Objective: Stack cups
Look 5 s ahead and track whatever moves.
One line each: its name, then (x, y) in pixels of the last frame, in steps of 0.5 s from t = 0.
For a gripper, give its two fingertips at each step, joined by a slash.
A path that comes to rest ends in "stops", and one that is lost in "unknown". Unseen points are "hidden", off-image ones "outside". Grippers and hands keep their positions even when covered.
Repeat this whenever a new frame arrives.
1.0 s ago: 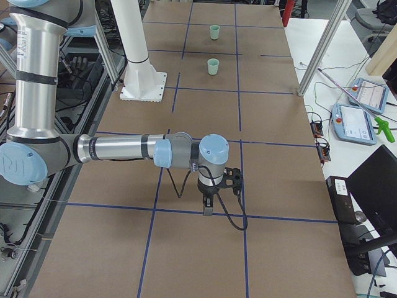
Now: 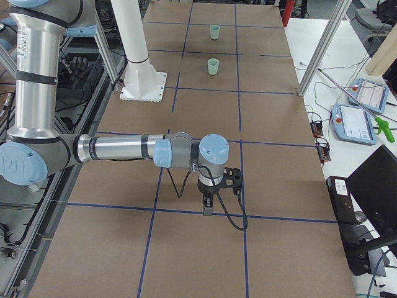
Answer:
pale green cup: (215, 32) (215, 32) (215, 32) (215, 32) (215, 31) (218, 32) (221, 39) (216, 51) (214, 56) (213, 61) (212, 64)
right gripper: outside outside (217, 23)/(217, 20) (215, 29)/(215, 27) (215, 28)/(215, 26) (217, 29)/(217, 27) (220, 34)/(219, 33) (214, 46)/(213, 45) (215, 48)/(212, 45) (215, 49)/(210, 44) (216, 45)/(212, 40)

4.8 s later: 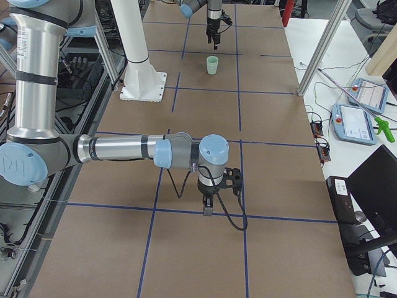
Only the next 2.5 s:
right gripper: (215, 50)/(210, 43) (218, 40)/(216, 35) (219, 25)/(219, 21) (219, 9)/(219, 6) outside outside

